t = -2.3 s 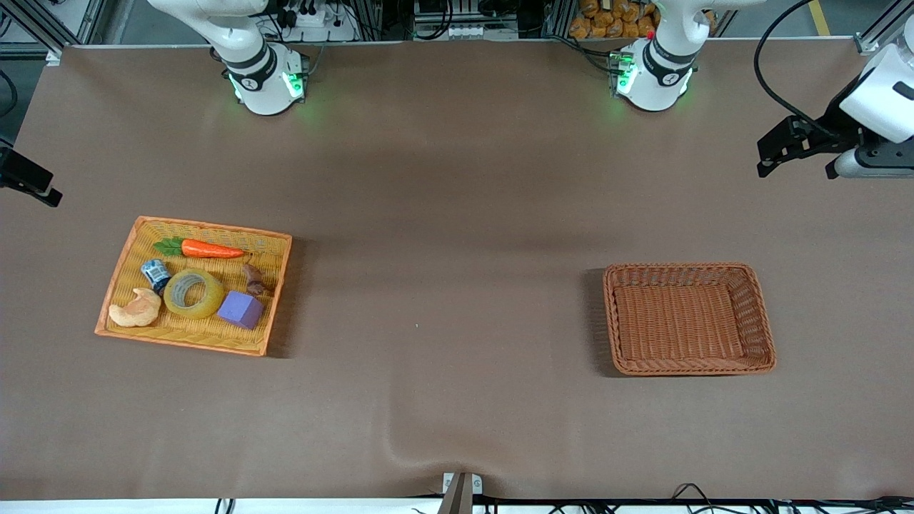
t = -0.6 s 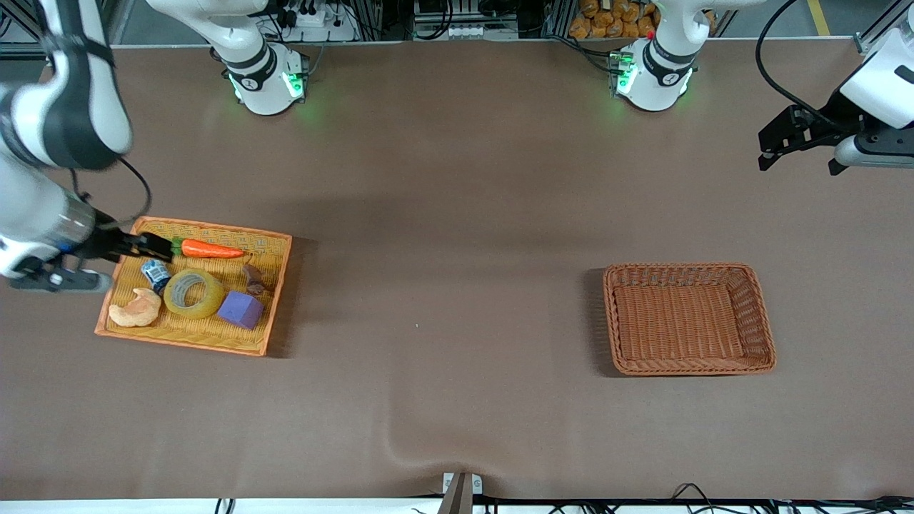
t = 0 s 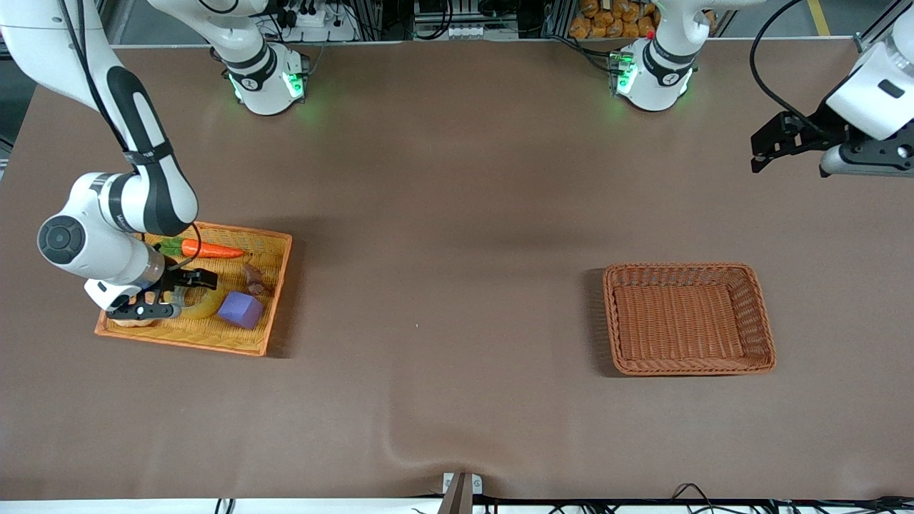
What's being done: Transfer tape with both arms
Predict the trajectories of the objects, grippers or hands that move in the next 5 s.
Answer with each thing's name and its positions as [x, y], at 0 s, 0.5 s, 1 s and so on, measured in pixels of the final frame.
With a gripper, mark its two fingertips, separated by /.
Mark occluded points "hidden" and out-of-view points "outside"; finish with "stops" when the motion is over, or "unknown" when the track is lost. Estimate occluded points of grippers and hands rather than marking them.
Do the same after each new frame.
yellow tape roll: [193, 293] [193, 293] [193, 293] [184, 288] [168, 280] [266, 280] [372, 280] [456, 280] stops
robot's left gripper: [756, 169]/[818, 173] [745, 188]/[804, 192] [723, 214]/[777, 217] [696, 224]/[744, 226] [682, 235]/[727, 237] [674, 248]/[719, 249] [652, 267]/[695, 264] [596, 280]/[636, 272] [578, 289]/[615, 275] [522, 293]/[559, 279] [482, 279]/[520, 271]
robot's right gripper: [172, 287]/[211, 285] [177, 286]/[215, 284] [197, 288]/[215, 287] [198, 285]/[207, 284] [172, 264]/[184, 263] [318, 263]/[329, 262] [455, 278]/[464, 280] [467, 284]/[476, 286] [446, 283]/[476, 294] [311, 289]/[358, 296] [175, 283]/[223, 288]

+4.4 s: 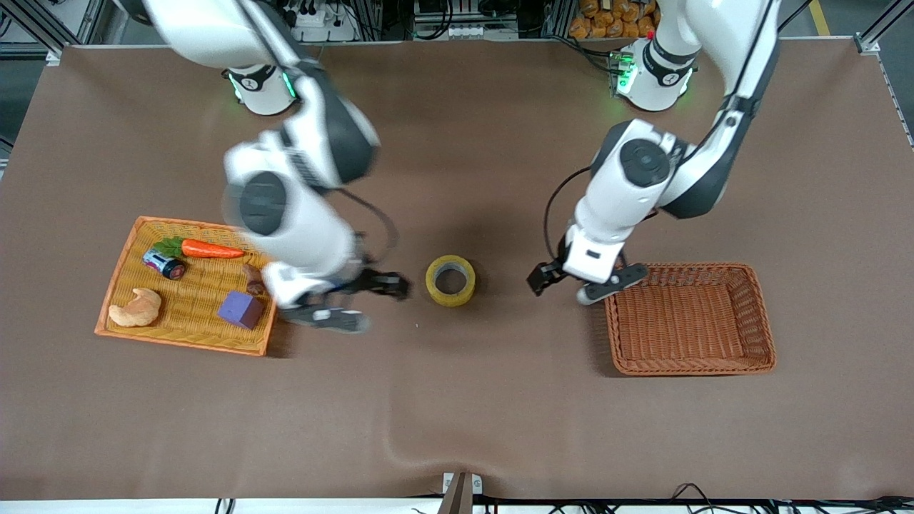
yellow tape roll: [451, 281] [451, 281] [451, 281] [451, 281] [452, 281] [456, 285] [473, 303] [562, 350] [640, 372] [668, 365] [697, 347]
robot's left gripper: [536, 292]/[572, 276] [489, 280]/[527, 271] [463, 278]/[501, 272] [457, 277]/[494, 272] [458, 278]/[483, 274] [468, 281]/[477, 280] [485, 296]/[493, 293] [568, 341]/[575, 334] [651, 363]/[656, 355] [677, 358]/[681, 349] [708, 329]/[710, 319]
robot's right gripper: [354, 288]/[399, 295] [212, 286]/[259, 294] [92, 258]/[148, 262] [16, 224]/[79, 221] [15, 216]/[76, 214] [17, 192]/[73, 195] [24, 204]/[80, 206] [27, 206]/[84, 207] [27, 201]/[84, 203] [14, 199]/[72, 202] [13, 197]/[71, 200]

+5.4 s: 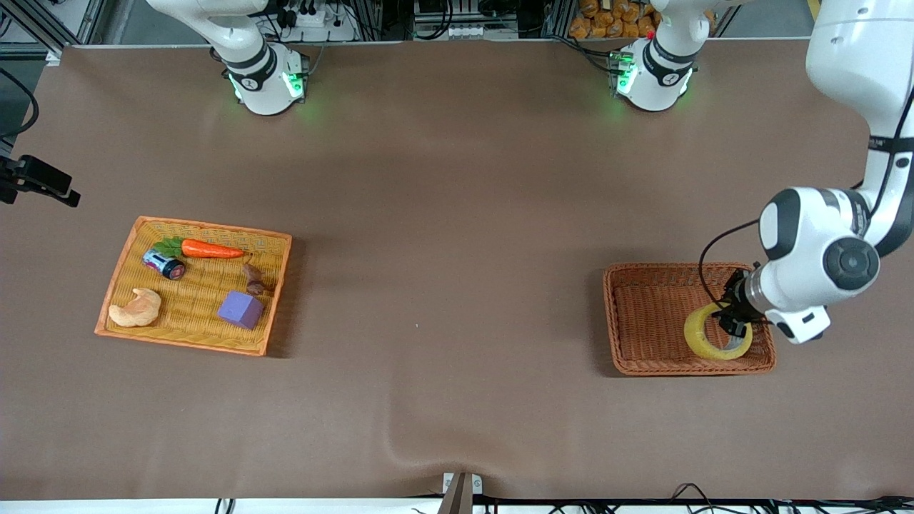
yellow tape roll: [718, 331] [715, 315] [691, 318] [684, 317] stops
robot's left gripper: [717, 315]/[718, 306] [714, 300]/[714, 290] [691, 304]/[691, 295] [690, 313]/[690, 286] [702, 321]/[711, 282] [702, 303]/[732, 271] [707, 249]/[756, 233] [731, 199]/[788, 197] [742, 184]/[803, 186] [751, 173]/[815, 178] [753, 168]/[817, 174]
robot's right gripper: [16, 198]/[75, 201] [18, 199]/[76, 201] [19, 199]/[77, 202] [20, 197]/[78, 200] [20, 196]/[77, 199] [16, 194]/[74, 197] [2, 188]/[60, 193] outside/[53, 182] [2, 170]/[61, 175] stops

